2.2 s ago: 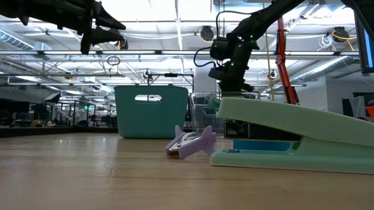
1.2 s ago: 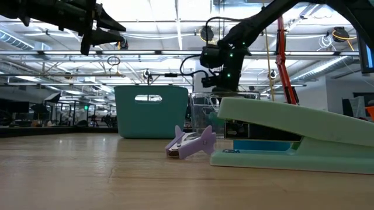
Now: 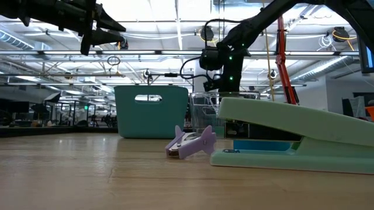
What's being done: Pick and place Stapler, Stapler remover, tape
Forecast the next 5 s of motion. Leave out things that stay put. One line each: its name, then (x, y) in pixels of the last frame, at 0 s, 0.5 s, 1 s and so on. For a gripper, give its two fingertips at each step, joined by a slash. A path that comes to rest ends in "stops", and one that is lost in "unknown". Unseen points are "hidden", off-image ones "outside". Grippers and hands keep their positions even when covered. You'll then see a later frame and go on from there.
robot's left gripper: (123, 38)/(125, 29) (123, 37)/(126, 28) (124, 36)/(126, 26) (123, 20)/(120, 8) (96, 7)/outside (82, 14)/(70, 2) (75, 26)/(64, 16) (75, 25)/(64, 15) stops
robot's right gripper: (225, 118)/(226, 116) (221, 73)/(222, 73) (259, 42)/(258, 46) (286, 60)/(283, 64) (283, 82)/(284, 86) (266, 106)/(273, 111) (265, 116)/(274, 121) (268, 129)/(278, 134) (270, 139)/(281, 143) (278, 138)/(280, 139) (264, 105)/(266, 106)

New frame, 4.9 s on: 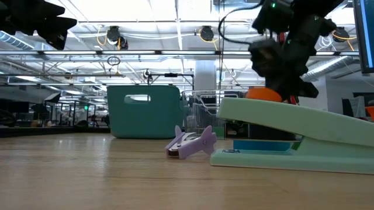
orange tape roll: (264, 98) (248, 69) (224, 40) (217, 54) (215, 79) (226, 94) (226, 101) (226, 107) (228, 116) (229, 123) (228, 127)
robot's left gripper: (75, 22)/(64, 12) (76, 22)/(65, 12) (83, 26)/(73, 15) (87, 28)/(78, 17) (88, 29)/(78, 18) (88, 29)/(78, 18) (88, 30)/(80, 19) stops
robot's right gripper: (267, 109)/(269, 110) (255, 93)/(257, 95) (220, 39)/(220, 42) (215, 55)/(216, 56) (219, 85)/(220, 86) (228, 100)/(229, 101) (228, 106)/(229, 106) (224, 110)/(224, 110) (228, 119)/(227, 119) (225, 118)/(223, 118) (223, 123)/(222, 123)

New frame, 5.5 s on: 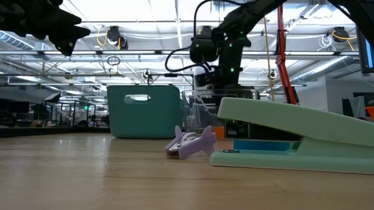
yellow tape roll: hidden hidden hidden hidden hidden hidden hidden hidden (373, 115) (336, 20) (244, 8)
robot's left gripper: (89, 32)/(81, 22) (89, 32)/(81, 22) (88, 31)/(79, 20) (88, 31)/(79, 20) (88, 31)/(79, 20) (84, 28)/(73, 17) stops
robot's right gripper: (223, 121)/(220, 119) (217, 70)/(217, 71) (279, 60)/(279, 60) (364, 54)/(364, 54) (366, 72)/(352, 83) outside/(355, 122) outside/(363, 151) (372, 156)/(362, 157) outside (327, 3)/(324, 10) outside

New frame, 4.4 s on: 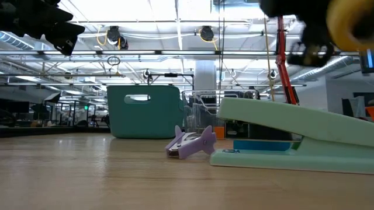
yellow tape roll: (355, 23) (262, 10) (206, 19) (206, 55) (209, 79) (211, 97) (212, 111) (210, 111) (205, 124) (202, 133) (202, 133)
robot's left gripper: (83, 30)/(72, 19) (83, 29)/(72, 18) (83, 29)/(72, 18) (83, 30)/(72, 19) (84, 34)/(74, 22) (87, 38)/(77, 27) stops
robot's right gripper: (364, 41)/(360, 47) outside (203, 31)/(204, 33) (207, 62)/(208, 63) (211, 90)/(211, 90) (213, 110)/(213, 111) (213, 116)/(214, 117) (209, 114)/(210, 115) (205, 111)/(206, 113) (205, 85)/(206, 88) (225, 14)/(224, 15)

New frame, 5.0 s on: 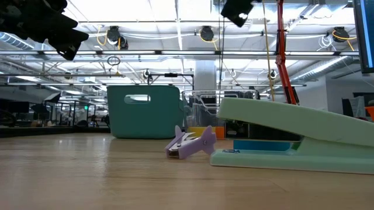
blue tape roll: (262, 146) (262, 146) (262, 146) (262, 146) (262, 144) (261, 140) (209, 26) hidden (200, 1) (203, 69) (212, 88)
robot's left gripper: (87, 37)/(77, 26) (87, 37)/(77, 26) (87, 37)/(77, 26) (87, 38)/(77, 26) (87, 38)/(77, 27) (87, 38)/(77, 27) (88, 39)/(79, 29) (90, 39)/(80, 30) (92, 40)/(83, 31) (96, 45)/(91, 37) (97, 47)/(93, 39)
robot's right gripper: (225, 14)/(224, 15) (281, 45)/(281, 46) (282, 76)/(272, 87) (257, 107)/(249, 116) (257, 140)/(249, 146) (249, 149)/(247, 150) (203, 38)/(203, 41) outside (194, 5)/(194, 6) (202, 71)/(203, 71) (211, 90)/(211, 90)

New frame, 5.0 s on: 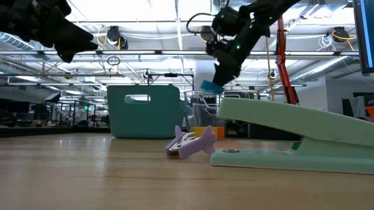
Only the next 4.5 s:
blue tape roll: (212, 88) (211, 101) (209, 115) (209, 119) (208, 120) (208, 121) hidden hidden hidden hidden
robot's right gripper: (211, 90)/(211, 90) (213, 112)/(213, 112) (207, 114)/(207, 114) (207, 118)/(207, 118) (206, 123)/(206, 123) (203, 122)/(203, 122) (202, 92)/(203, 92) (221, 30)/(221, 31) (244, 10)/(244, 10) outside

